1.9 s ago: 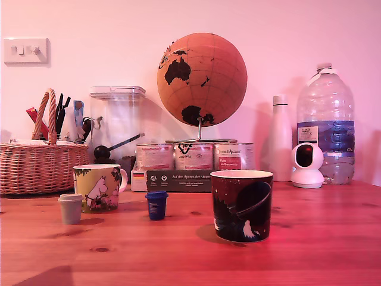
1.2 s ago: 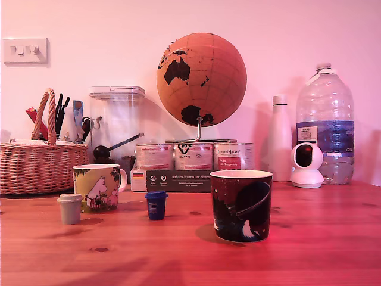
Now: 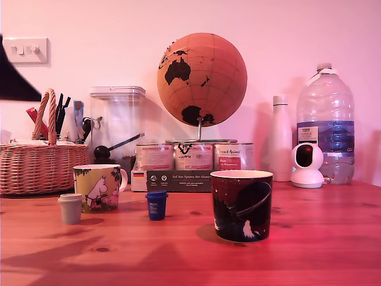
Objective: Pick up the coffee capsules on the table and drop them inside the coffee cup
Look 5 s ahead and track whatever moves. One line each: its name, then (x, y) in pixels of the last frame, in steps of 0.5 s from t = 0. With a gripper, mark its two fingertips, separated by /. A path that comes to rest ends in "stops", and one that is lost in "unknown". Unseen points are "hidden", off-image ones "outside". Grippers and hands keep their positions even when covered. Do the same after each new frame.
white coffee capsule: (71, 209) (71, 209) (71, 209) (71, 209) (71, 209) (71, 209) (71, 209) (71, 209) (71, 209) (76, 184) (75, 134)
gripper: outside/(38, 95) outside/(25, 141) outside/(19, 157) outside/(23, 175) outside/(30, 189) (10, 206)/(54, 203) (39, 211)/(79, 208) (50, 215)/(89, 213) (60, 217)/(81, 216) (71, 210)/(82, 209) (74, 144)/(84, 142)

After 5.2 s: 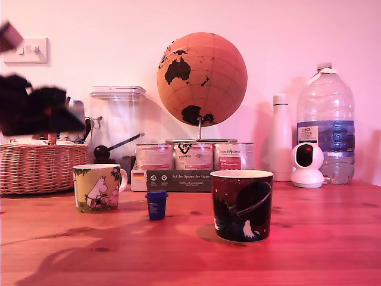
white coffee capsule: (74, 118) (77, 115) (84, 123) (90, 134) (92, 144) hidden hidden hidden hidden hidden hidden
gripper: (71, 128)/(82, 126) (78, 114)/(88, 112) (80, 128)/(90, 126) (88, 143)/(98, 141) (85, 158)/(95, 156) (84, 156)/(101, 152) (81, 157)/(106, 151) (96, 99)/(101, 97) (103, 60)/(103, 60) (95, 82)/(95, 82) (86, 124)/(87, 124)

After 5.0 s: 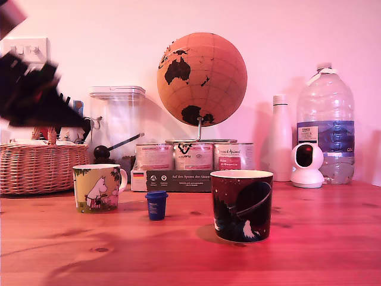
blue coffee capsule: (157, 205) (157, 205) (157, 205) (157, 205) (157, 205) (157, 205) (157, 205) (157, 205) (157, 205) (156, 205) (156, 195)
gripper: (88, 121)/(88, 121) (77, 144)/(77, 144) (74, 152)/(77, 151) (65, 154)/(86, 149) (75, 167)/(101, 164) (92, 206)/(118, 207) (121, 205)/(147, 206) (135, 215)/(161, 216) (144, 213)/(170, 213) (150, 213)/(165, 213) (155, 214)/(165, 214)

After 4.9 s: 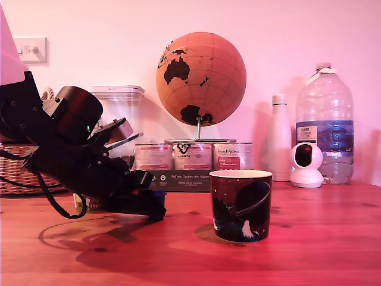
blue coffee capsule: (155, 205) (157, 153) (164, 101) (185, 90) (196, 96) (219, 102) (234, 116) (239, 142) (241, 157) hidden hidden
gripper: (155, 214)/(164, 214) (159, 165)/(167, 162) (163, 107)/(171, 102) (187, 106)/(196, 100) (192, 99)/(202, 94) (222, 105)/(232, 100) (236, 142)/(246, 139) (236, 170)/(247, 169) (235, 171)/(247, 170) (224, 171)/(258, 170) (235, 148)/(259, 144)

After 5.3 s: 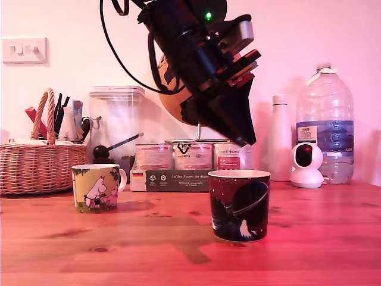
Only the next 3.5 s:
gripper: (244, 146)/(254, 144) (244, 83)/(244, 83) (199, 75)/(199, 75) (137, 95)/(138, 95) (68, 125)/(68, 125) (20, 114)/(21, 114) outside outside

